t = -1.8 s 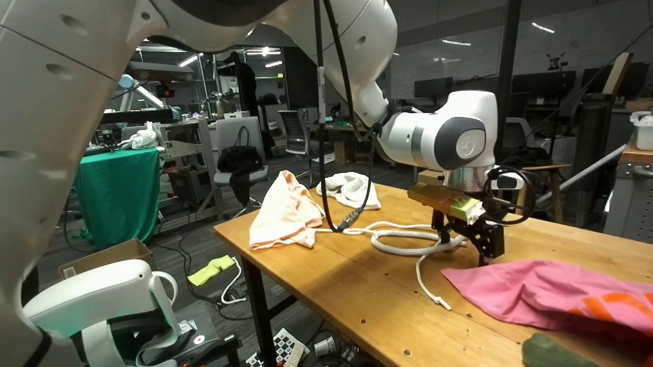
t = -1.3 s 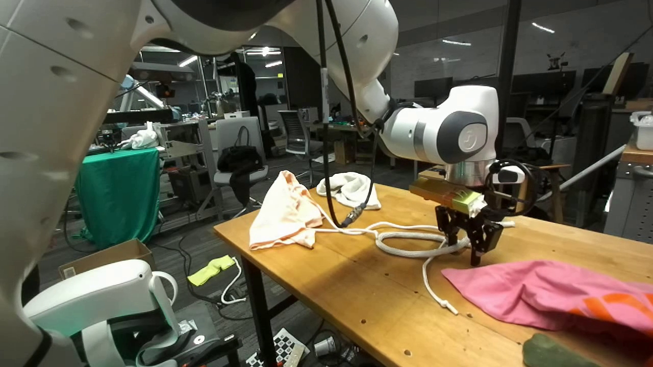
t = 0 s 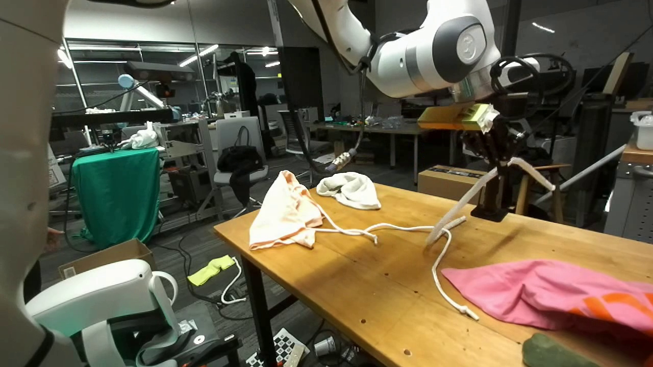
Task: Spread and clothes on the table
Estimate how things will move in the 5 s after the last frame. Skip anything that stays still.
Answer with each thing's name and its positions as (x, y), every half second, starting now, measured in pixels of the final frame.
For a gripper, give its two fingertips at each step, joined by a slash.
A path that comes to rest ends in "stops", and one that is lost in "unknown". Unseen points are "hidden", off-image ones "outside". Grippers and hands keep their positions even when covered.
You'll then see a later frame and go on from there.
thick white rope: (474, 196) (509, 152) (531, 110) (535, 96) (535, 97) (532, 104) (538, 130) (551, 173) (563, 212) (565, 223) (567, 234)
gripper: (504, 175)/(499, 174) (541, 125)/(536, 125) (568, 70)/(563, 70) outside outside (571, 47)/(567, 47) (582, 95)/(578, 94) (602, 149)/(598, 147) (603, 196)/(600, 195) (611, 225)/(608, 224) (627, 224)/(623, 223)

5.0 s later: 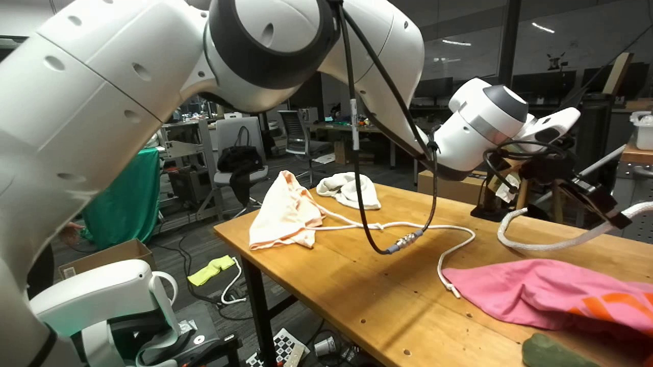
thick white rope: (567, 234) (560, 256) stops
pink cloth with orange print: (564, 297) (564, 297) (564, 297) (564, 297) (564, 297) (564, 297) (564, 297) (564, 297) (558, 293) (549, 289) (541, 285)
gripper: (627, 224)/(623, 223) (644, 225)/(635, 223) outside/(629, 222) (598, 211)/(561, 208) (547, 212)/(507, 207) (530, 237)/(487, 227) (516, 268)/(472, 248) (508, 283)/(465, 260) (502, 297)/(474, 279) (481, 288)/(478, 286) (449, 268)/(446, 266)

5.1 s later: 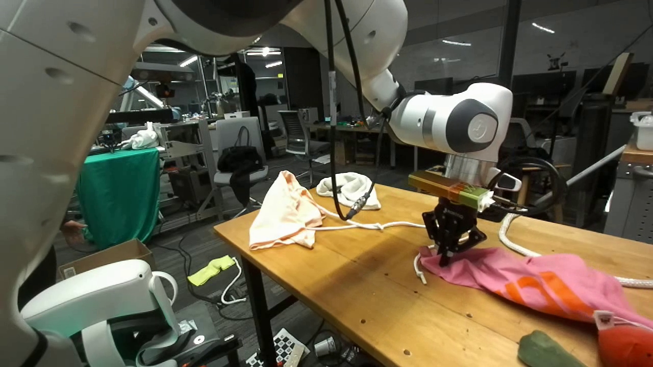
thin white knotted rope: (395, 230) (385, 227) (378, 224) stops
pink cloth with orange print: (540, 284) (516, 275) (493, 265) (476, 256) (473, 254) (468, 250) (452, 241) (417, 223) (386, 209) (384, 230) (408, 257)
gripper: (444, 265)/(441, 264) (418, 250)/(415, 249) (403, 230)/(400, 229) (403, 214)/(401, 213) (407, 209)/(406, 209) (421, 189)/(419, 189) (399, 164)/(398, 164) (375, 142)/(374, 141) (359, 128)/(357, 127) (370, 159)/(369, 158) (415, 201)/(413, 200)

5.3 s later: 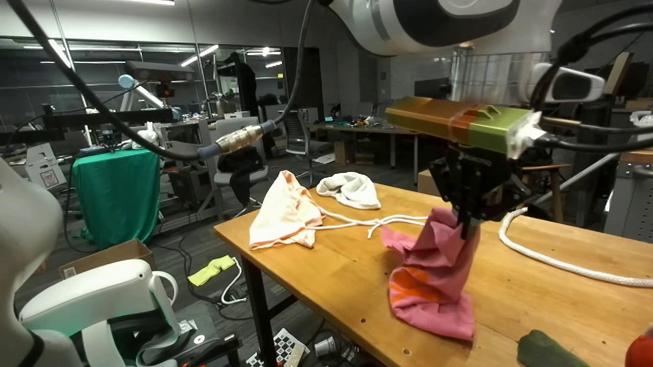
pink cloth with orange print: (434, 276) (445, 291) (439, 295) (432, 292) (434, 292) (439, 294) stops
gripper: (469, 239)/(466, 238) (488, 283)/(485, 282) (433, 254)/(431, 254) (400, 236)/(398, 235) (411, 253)/(409, 252) (442, 263)/(425, 255) (480, 241)/(431, 225) (478, 224)/(424, 210) (459, 209)/(411, 198) (437, 198)/(396, 192) (405, 203)/(370, 199)

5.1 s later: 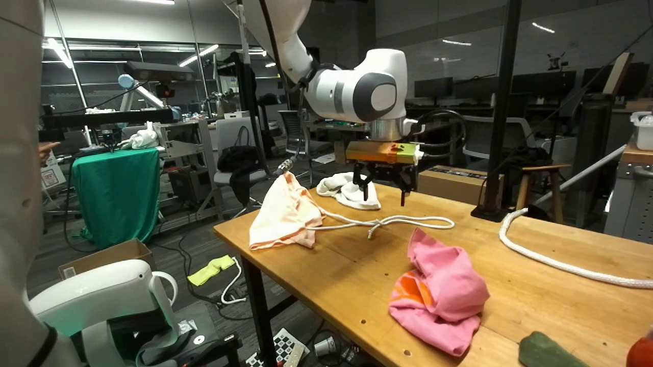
thin white knotted rope: (377, 221) (377, 221) (377, 221) (377, 221) (377, 221) (377, 221) (377, 221) (382, 221) (392, 220) (408, 220) (419, 220)
gripper: (402, 204)/(368, 200) (391, 212)/(359, 207) (380, 220)/(349, 216) (369, 219)/(340, 217) (373, 227)/(343, 226) (375, 227)/(346, 226) (374, 227)/(357, 227) (381, 226)/(379, 226) (408, 230)/(405, 230) (432, 230)/(430, 230) (456, 223)/(454, 223)

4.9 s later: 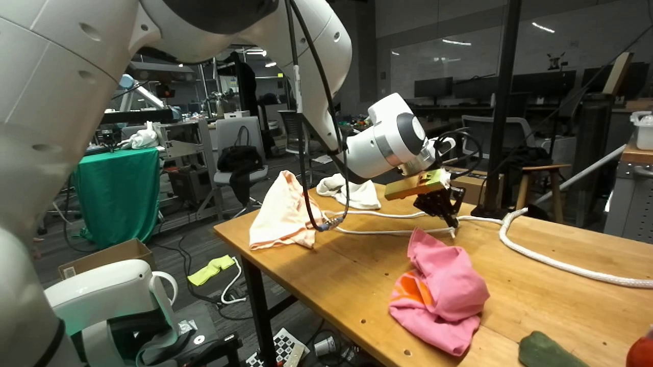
thin white knotted rope: (418, 221) (423, 215) (447, 206) (465, 196) (478, 187) (463, 193) (449, 201) (437, 208) (421, 211) (419, 212) (420, 218)
gripper: (455, 225)/(453, 225) (467, 197)/(465, 197) (492, 161)/(490, 162) (514, 125)/(512, 126) (515, 96)/(512, 97) (468, 110)/(466, 111) (426, 139)/(424, 140) (402, 168)/(401, 169) (377, 175)/(376, 175) (373, 177)/(372, 177) (382, 184)/(381, 184)

